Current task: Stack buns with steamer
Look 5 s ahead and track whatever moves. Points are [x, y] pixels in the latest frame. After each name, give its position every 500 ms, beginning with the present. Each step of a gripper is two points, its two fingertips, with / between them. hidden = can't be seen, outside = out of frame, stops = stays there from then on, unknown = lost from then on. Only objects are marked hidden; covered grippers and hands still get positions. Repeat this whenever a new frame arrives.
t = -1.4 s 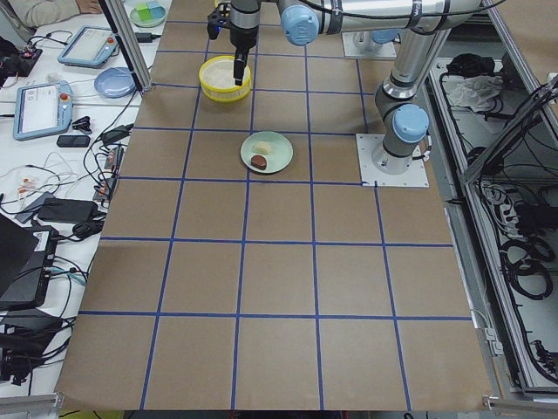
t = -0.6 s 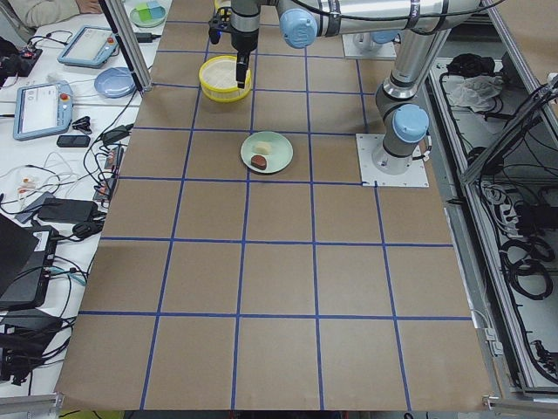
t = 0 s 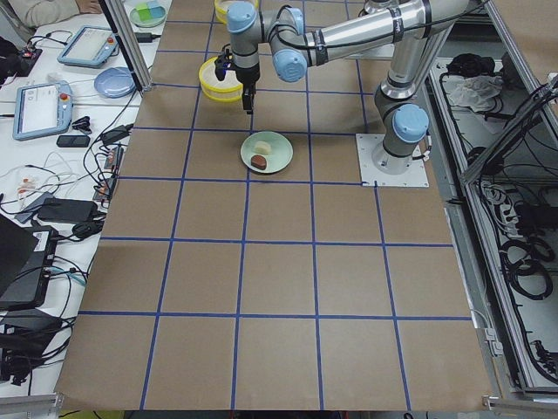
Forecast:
robot's left gripper: [251, 113]/[253, 95] [255, 135]/[256, 117] [256, 148]/[257, 134] [259, 152]/[259, 139] [256, 146]/[256, 144] [234, 122]/[233, 120] [216, 88]/[215, 86] [222, 80]/[222, 79] [223, 82]/[221, 77] [222, 84]/[212, 65] [218, 97]/[212, 77]
robot's right gripper: outside outside outside outside outside outside outside outside outside outside [236, 1]/[237, 0]

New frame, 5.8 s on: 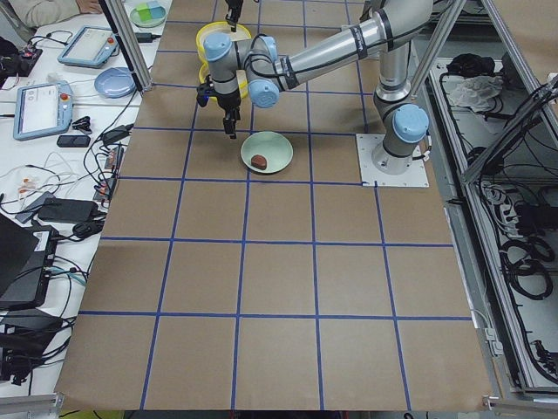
brown bun: [259, 161] [259, 161] [259, 161] [259, 161] [259, 161] [259, 161] [257, 158] [253, 153] [246, 139] [240, 124] [238, 112]
yellow steamer tier: [224, 43] [224, 51] [225, 59] [225, 63] stops
robot's left gripper: [234, 138]/[237, 121] [250, 156]/[256, 138] [249, 165]/[257, 149] [251, 170]/[258, 154] [252, 168]/[259, 151] [258, 166]/[263, 152] [259, 161]/[260, 157] [254, 154]/[254, 152] [244, 138]/[244, 136] [241, 125]/[241, 124] [240, 109]/[239, 108]
robot's right gripper: [235, 33]/[235, 31] [236, 47]/[237, 46] [236, 50]/[237, 48] [237, 51]/[238, 50] [238, 53]/[238, 52] stops

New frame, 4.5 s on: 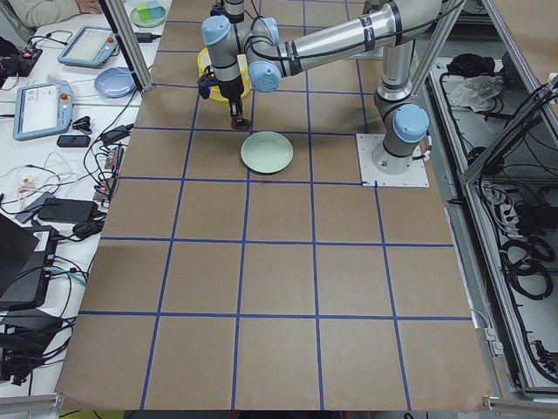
brown bun: [240, 124] [238, 112] [237, 100] [231, 88] [226, 78] [222, 71] [219, 64] stops
robot's left gripper: [241, 125]/[241, 124] [240, 109]/[239, 108] [237, 100]/[237, 99] [232, 89]/[231, 87] [225, 73]/[223, 71] [221, 60]/[220, 59] [222, 59]/[220, 56] [228, 65]/[215, 47] [225, 67]/[213, 48] [220, 88]/[216, 70] [235, 94]/[234, 77]
robot's right gripper: [236, 55]/[237, 53] [235, 56]/[238, 52] [232, 56]/[237, 50] [228, 45]/[234, 37] [243, 8]/outside outside outside outside outside outside outside

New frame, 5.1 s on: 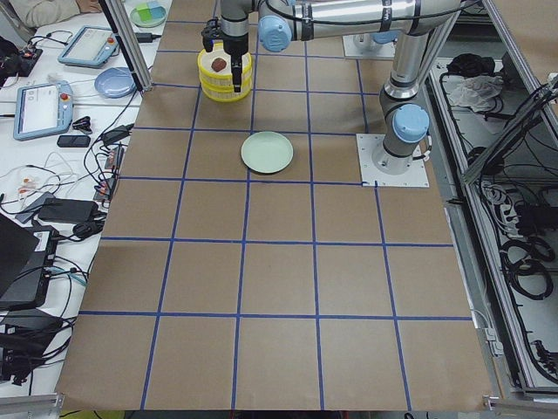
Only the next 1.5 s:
robot's left gripper: [238, 92]/[237, 76] [257, 73]/[257, 55] [264, 70]/[263, 52] [265, 71]/[264, 53]

